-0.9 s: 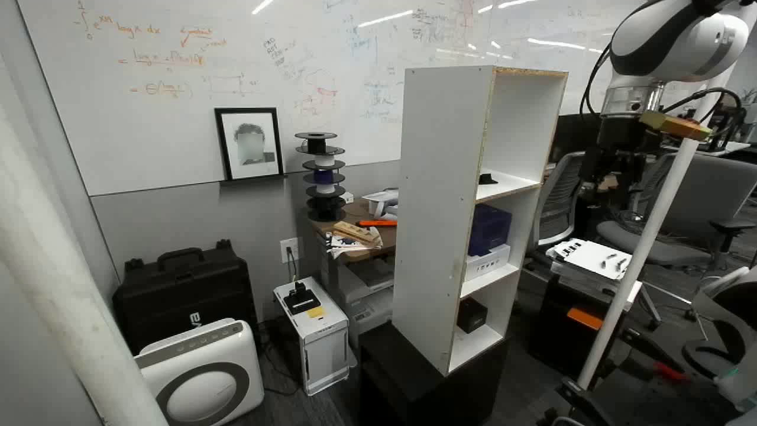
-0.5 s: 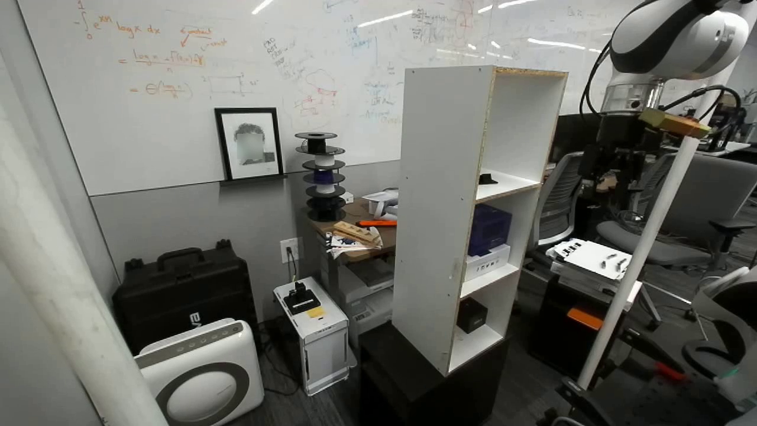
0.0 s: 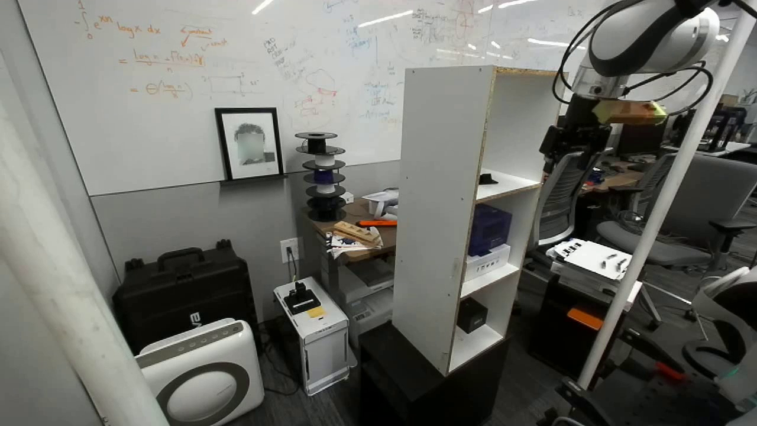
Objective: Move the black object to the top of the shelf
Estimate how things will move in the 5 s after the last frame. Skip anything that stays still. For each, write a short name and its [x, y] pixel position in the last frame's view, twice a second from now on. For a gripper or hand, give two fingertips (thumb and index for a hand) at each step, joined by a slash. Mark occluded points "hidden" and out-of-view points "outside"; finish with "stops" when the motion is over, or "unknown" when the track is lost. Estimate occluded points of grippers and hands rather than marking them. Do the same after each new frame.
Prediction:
small black object: [486, 180] [486, 180] [486, 180] [486, 180] [486, 180] [489, 182] [503, 189] [534, 194] [571, 162] [588, 100] [589, 53]
gripper: [579, 170]/[548, 173] [545, 161]/[515, 163] [520, 177]/[492, 179] [509, 179]/[481, 180] [497, 180]/[482, 180] [499, 181]/[484, 182] [517, 190]/[500, 190] [550, 197]/[530, 197] [585, 161]/[563, 161] [613, 90]/[590, 87] [605, 58]/[584, 52]

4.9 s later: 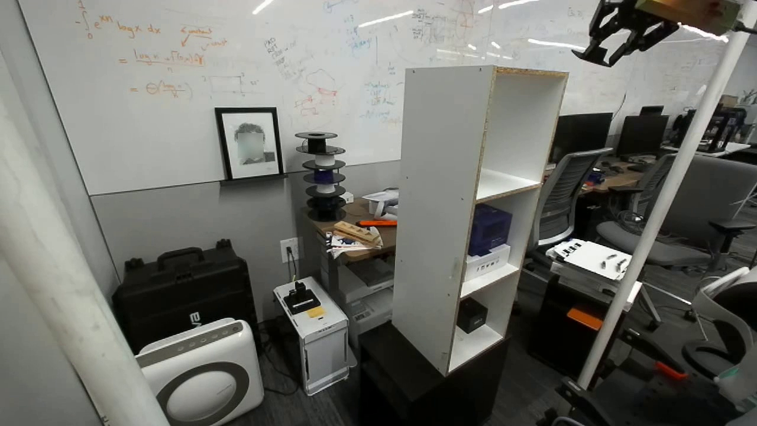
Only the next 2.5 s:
small black object: [593, 56] [566, 36] [522, 63] [518, 63] stops
human hand: outside [746, 171]/[739, 172] [749, 187]/[739, 194] outside outside outside
gripper: [608, 61]/[587, 55] [580, 40]/[561, 33] [535, 68]/[518, 63] [532, 67]/[501, 61] [547, 74]/[511, 69] [597, 124]/[564, 123]

